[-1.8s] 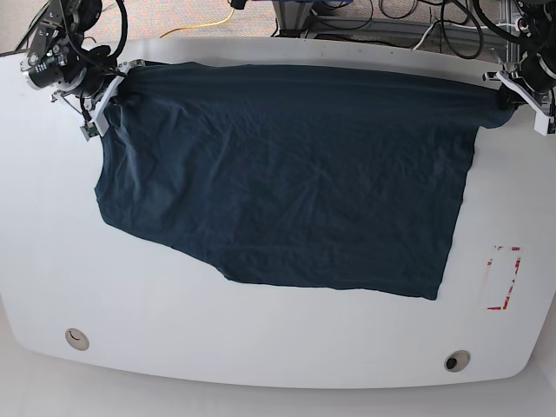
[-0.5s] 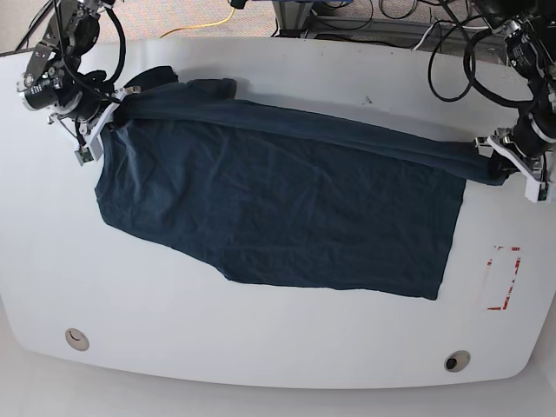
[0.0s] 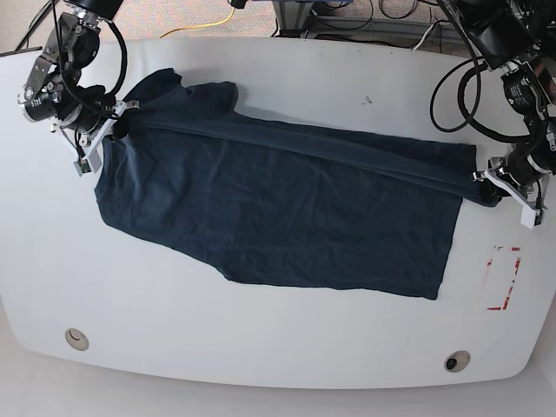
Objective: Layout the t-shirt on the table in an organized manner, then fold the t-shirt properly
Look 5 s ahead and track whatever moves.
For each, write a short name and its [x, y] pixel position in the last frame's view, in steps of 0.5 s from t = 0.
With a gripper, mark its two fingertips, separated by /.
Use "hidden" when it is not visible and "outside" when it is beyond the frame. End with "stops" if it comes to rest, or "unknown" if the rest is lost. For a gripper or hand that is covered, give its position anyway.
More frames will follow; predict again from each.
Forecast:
dark blue t-shirt: [279, 195] [275, 195] [265, 193] [265, 193] [265, 193] [265, 193] [265, 193] [265, 193] [266, 195] stops
robot's left gripper: [488, 204]/[488, 204] [485, 208]/[476, 210] [504, 213]/[473, 218] [531, 237]/[497, 238] [530, 230]/[494, 230] [515, 224]/[479, 221] [516, 222]/[480, 218] [516, 222]/[480, 218] [517, 222]/[481, 218] [516, 220]/[480, 217] [513, 207]/[478, 203]
robot's right gripper: [120, 135]/[119, 135] [118, 147]/[117, 147] [122, 147]/[92, 152] [128, 144]/[83, 153] [122, 115]/[80, 117] [140, 100]/[100, 100] [158, 94]/[122, 93] [148, 101]/[147, 101] [157, 125]/[156, 125] [146, 186]/[145, 186] [141, 208]/[126, 207]

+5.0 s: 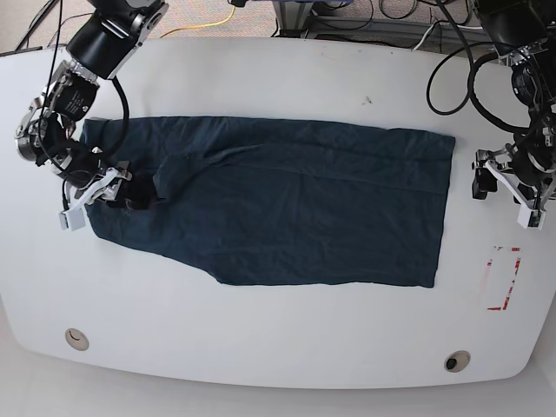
robot's left gripper: [513, 207]/[478, 203] [513, 207]/[478, 203] [515, 212]/[478, 207] [514, 212]/[477, 207] [515, 212]/[478, 207] [515, 212]/[478, 207] [515, 214]/[479, 209] [516, 222]/[479, 218] [515, 221]/[478, 217] [513, 211]/[477, 208] [512, 205]/[476, 201]
robot's right gripper: [141, 208]/[126, 207] [139, 206]/[102, 209] [149, 158]/[112, 164] [193, 152]/[157, 158] [199, 164]/[167, 164] [204, 187]/[171, 189] [204, 243]/[173, 243] [149, 202]/[112, 209] [126, 162]/[81, 178] [129, 146]/[89, 156] [128, 149]/[90, 154]

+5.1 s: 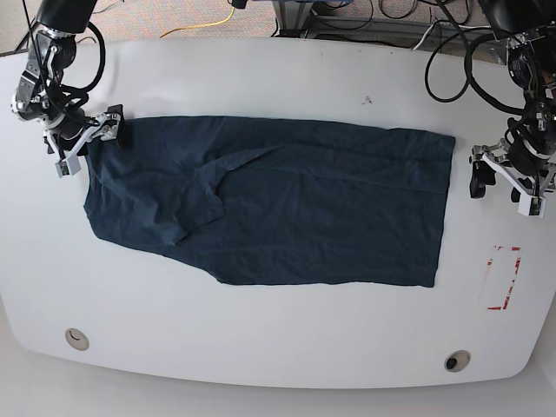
dark blue t-shirt: [268, 198] [268, 197] [268, 196] [268, 196] [268, 196] [268, 196] [268, 196] [275, 170] [281, 144] [286, 122] [289, 120]
robot's left gripper: [512, 205]/[476, 201] [503, 205]/[467, 200] [482, 201]/[448, 191] [454, 175]/[421, 162] [451, 166]/[419, 153] [428, 165]/[410, 156] [418, 160]/[416, 159] [432, 132]/[430, 131] [451, 97]/[448, 96] [455, 86]/[452, 84] [479, 99]/[446, 75]
robot's right gripper: [128, 149]/[90, 154] [117, 149]/[99, 152] [111, 149]/[108, 150] [111, 149]/[108, 149] [112, 149]/[109, 149] [111, 149]/[109, 150] [112, 148]/[109, 149] [111, 121]/[108, 121] [115, 78]/[112, 79] [122, 69]/[119, 70] [120, 73]/[117, 74]

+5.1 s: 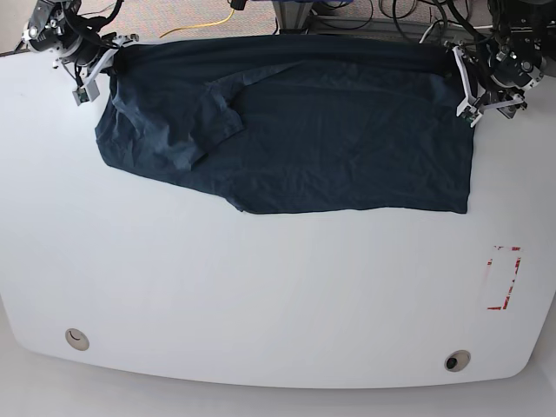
robot's left gripper: [481, 103]/[448, 78] [517, 132]/[483, 111] [532, 166]/[497, 145] [514, 204]/[478, 182] [496, 204]/[462, 178] [496, 201]/[462, 176] [494, 203]/[460, 178] [494, 203]/[460, 178] [492, 202]/[458, 178] [489, 196]/[455, 171] [490, 196]/[456, 172]
robot's right gripper: [120, 73]/[117, 74] [121, 76]/[103, 81] [125, 90]/[83, 106] [124, 156]/[80, 170] [131, 186]/[94, 192] [140, 176]/[104, 183] [144, 172]/[111, 178] [128, 177]/[124, 178] [140, 185]/[135, 188] [182, 126]/[178, 130] [200, 96]/[195, 101]

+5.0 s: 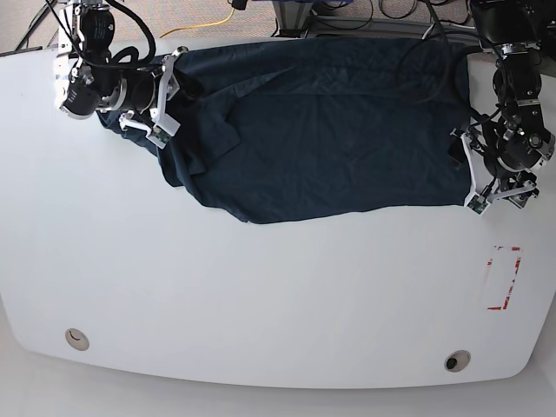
robot's left gripper: [490, 196]/[456, 172] [489, 196]/[455, 172] [488, 190]/[455, 165] [488, 187]/[454, 162] [488, 187]/[454, 162] [488, 187]/[454, 162] [488, 187]/[455, 162] [488, 187]/[454, 162] [488, 187]/[455, 162] [487, 182]/[454, 158] [485, 182]/[452, 158]
robot's right gripper: [200, 96]/[195, 101] [173, 166]/[149, 182] [177, 188]/[154, 198] [185, 179]/[165, 187] [176, 179]/[159, 185] [175, 182]/[158, 188] [168, 185]/[165, 186] [163, 202]/[162, 202] [163, 206]/[160, 207] [165, 185]/[155, 189] [165, 183]/[156, 186]

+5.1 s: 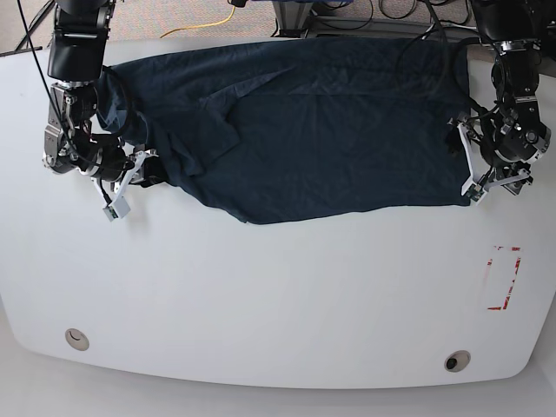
dark blue t-shirt: [297, 124] [297, 124] [297, 124] [297, 124] [292, 126] [284, 129] [280, 132] [272, 138] stops
robot's left gripper: [485, 182]/[452, 159] [485, 182]/[452, 159] [485, 182]/[452, 159] [485, 182]/[452, 159] [485, 182]/[452, 159] [486, 182]/[453, 159] [486, 182]/[453, 158] [486, 181]/[453, 158] [486, 182]/[453, 158] [486, 182]/[453, 158] [506, 210]/[468, 191]
robot's right gripper: [165, 183]/[157, 185] [167, 179]/[158, 182] [168, 182]/[159, 185] [164, 183]/[163, 183] [165, 199]/[164, 199] [145, 234]/[144, 235] [128, 252]/[128, 252] [119, 269]/[118, 269] [127, 254]/[104, 263] [126, 240]/[104, 245] [136, 261]/[114, 262]

